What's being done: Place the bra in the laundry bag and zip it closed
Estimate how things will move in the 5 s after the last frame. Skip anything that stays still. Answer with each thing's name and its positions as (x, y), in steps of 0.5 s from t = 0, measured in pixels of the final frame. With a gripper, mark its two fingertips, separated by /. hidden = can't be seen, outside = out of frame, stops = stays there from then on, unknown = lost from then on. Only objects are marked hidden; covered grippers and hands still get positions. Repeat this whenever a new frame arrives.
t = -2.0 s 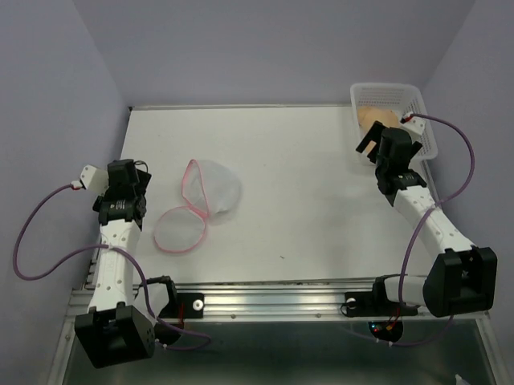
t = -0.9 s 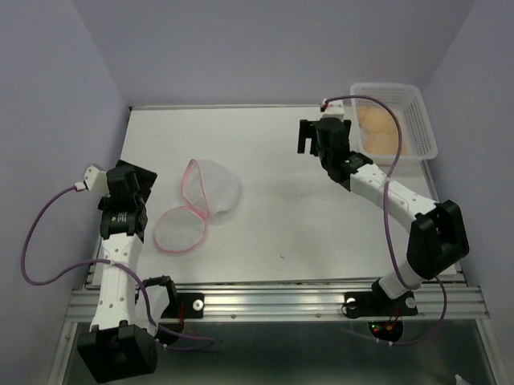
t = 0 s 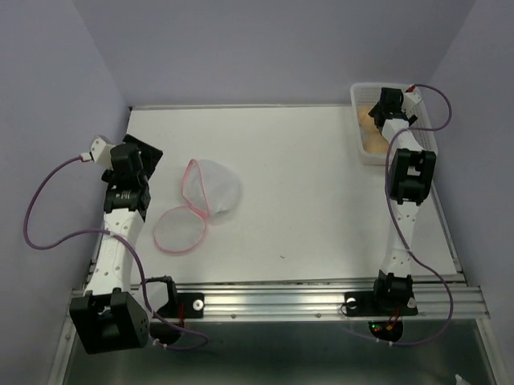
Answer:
beige bra: (381, 131) (380, 130) (382, 127) (365, 103) (293, 131) (272, 158) (303, 163) (304, 167) (303, 170) stops
robot's left gripper: (137, 171)/(152, 148) (140, 164)/(155, 142) (144, 160)/(160, 139) (156, 152)/(174, 133) (162, 151)/(180, 132) (165, 151)/(183, 133) (189, 147)/(210, 133) (197, 147)/(219, 135) (198, 150)/(220, 138) (200, 153)/(222, 141) (219, 158)/(242, 150)
robot's right gripper: (381, 115)/(398, 130) (382, 119)/(386, 123) (384, 121)/(385, 122) (374, 79)/(375, 79) (278, 104)/(278, 103) (272, 147)/(273, 147) (313, 141)/(328, 150) (298, 132)/(322, 128) (288, 142)/(309, 135) (292, 146)/(302, 142) (299, 143)/(299, 143)

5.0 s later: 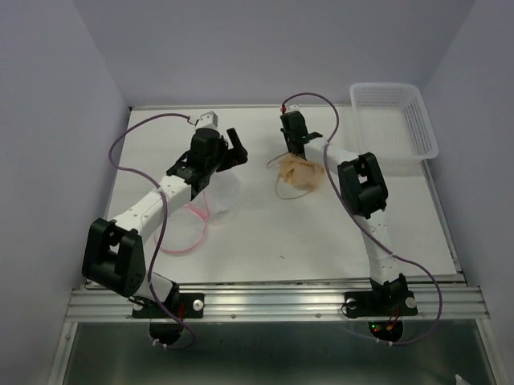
beige bra: (302, 172) (308, 170) (315, 169) (317, 170) (317, 171) (317, 170) (312, 165) (311, 166) (307, 170) stops
robot's left gripper: (221, 159)/(245, 152) (254, 171)/(273, 170) (276, 170)/(290, 170) (274, 172)/(286, 173) (276, 170)/(289, 173) (281, 169)/(281, 169) (267, 168)/(267, 168) (267, 174)/(267, 174) stops
robot's right gripper: (299, 143)/(299, 143) (309, 127)/(309, 127) (333, 136)/(333, 136) (331, 136)/(331, 136) (329, 138)/(329, 138) (331, 138)/(333, 138) (344, 149)/(345, 150) (302, 137)/(311, 135) (294, 151)/(308, 145) (302, 151)/(312, 146) (303, 153)/(305, 153)

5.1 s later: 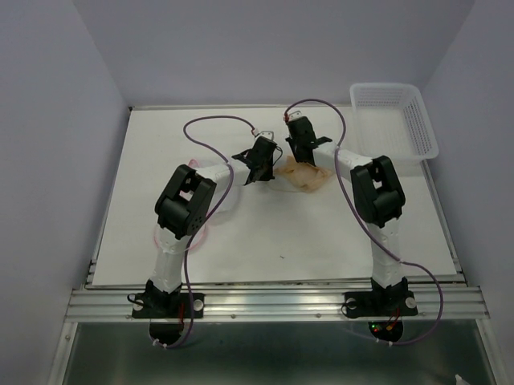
beige bra: (305, 172) (312, 169) (315, 175) (312, 152) (307, 141) (300, 179) (300, 181) (300, 181) (302, 179) (308, 171) (304, 176)
robot's left gripper: (268, 176)/(268, 176) (265, 174)/(265, 174) (258, 175)/(258, 175) (263, 162)/(263, 162) (248, 109)/(248, 109) (245, 195)/(263, 196) (249, 169)/(273, 171) (260, 168)/(283, 170) (265, 174)/(286, 177) (258, 173)/(280, 174) (249, 169)/(272, 168)
robot's right gripper: (305, 153)/(305, 153) (332, 147)/(332, 147) (364, 167)/(364, 167) (364, 170)/(364, 170) (357, 131)/(357, 131) (336, 187)/(354, 195) (328, 164)/(350, 172) (324, 159)/(345, 166) (322, 169)/(324, 170) (334, 146)/(336, 146) (323, 149)/(327, 147)

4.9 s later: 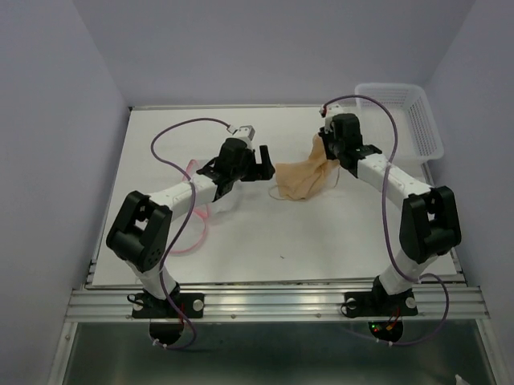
beige bra: (308, 173) (292, 185) (283, 191) (283, 191) (284, 188) (284, 188) (284, 188) (284, 188) (285, 188) (285, 189) (288, 192)
white mesh laundry bag with pink trim: (201, 204) (201, 204) (201, 204) (201, 204) (201, 204) (201, 204) (204, 202) (237, 176) (249, 169) (253, 169) (255, 165)
robot's left gripper: (251, 170)/(274, 170) (227, 170)/(249, 163) (217, 167)/(239, 159) (213, 165)/(235, 156) (171, 182)/(189, 164) (151, 221)/(163, 197) (151, 218)/(163, 194) (167, 209)/(181, 188) (209, 207)/(226, 192) (219, 208)/(235, 193) (226, 197)/(226, 197)
robot's right gripper: (329, 147)/(332, 145) (302, 162)/(307, 159) (278, 179)/(290, 169) (260, 189)/(282, 173) (251, 173)/(275, 162) (190, 181)/(212, 165) (216, 174)/(216, 174) (241, 144)/(241, 144) (258, 136)/(258, 136) (264, 143)/(264, 143) (270, 148)/(270, 148)

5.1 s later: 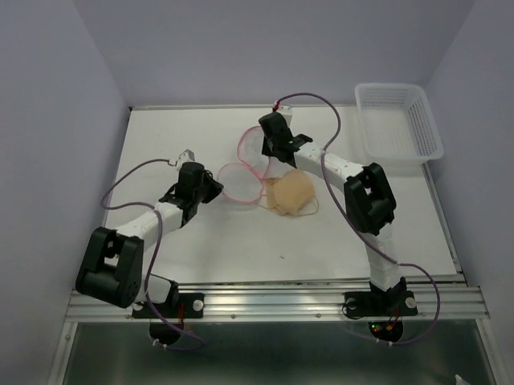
beige bra: (289, 192) (289, 192) (289, 192) (289, 192) (289, 192) (289, 192) (289, 192) (289, 192) (290, 177) (295, 126) (259, 119)
white mesh laundry bag with pink trim: (255, 164) (235, 145) (233, 150) (236, 158) (237, 155) (237, 154) (237, 154) (239, 153) (242, 152) stops
robot's left gripper: (220, 185)/(220, 185) (187, 124)/(187, 124) (193, 145)/(193, 145) (197, 143)/(197, 143) (200, 143)/(200, 143) (201, 143)/(201, 143) (202, 143)/(202, 143) (205, 145)/(205, 145) (208, 145)/(208, 145) (211, 144)/(211, 144) (213, 143)/(213, 143)
robot's right gripper: (270, 146)/(270, 146) (266, 145)/(266, 145) (260, 155)/(262, 155) (254, 168)/(277, 165) (296, 161)/(317, 165) (308, 180)/(320, 190) (303, 184)/(311, 195) (295, 185)/(299, 191) (298, 179)/(299, 179) (304, 125)/(304, 125) (266, 116)/(267, 116)

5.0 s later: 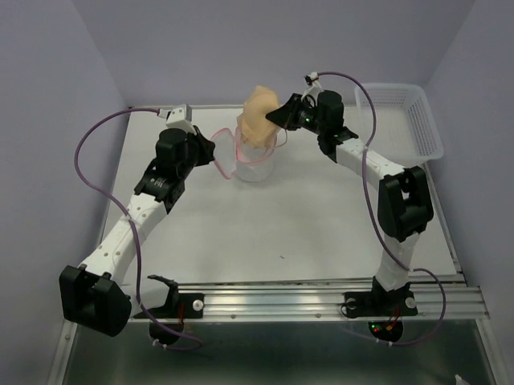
beige bra: (259, 119) (251, 142) (250, 149) (250, 147) (249, 148) (248, 149) (248, 149) (247, 148) (246, 149) (249, 153) (251, 153)
robot's left gripper: (213, 143)/(213, 143) (213, 143)/(213, 143) (218, 142)/(218, 142) (223, 143)/(223, 143) (217, 143)/(217, 143) (214, 142)/(214, 142) (213, 142)/(213, 142) (211, 142)/(211, 142) (211, 142)/(211, 142) (228, 125)/(228, 125) (225, 117)/(225, 117)
robot's right gripper: (266, 116)/(267, 116) (254, 142)/(256, 142) (246, 150)/(247, 150) (242, 148)/(252, 148) (244, 134)/(265, 132) (266, 119)/(286, 120) (264, 133)/(274, 134) (265, 139)/(270, 139) (265, 142)/(265, 142) (267, 152)/(267, 152) (268, 150)/(268, 150)

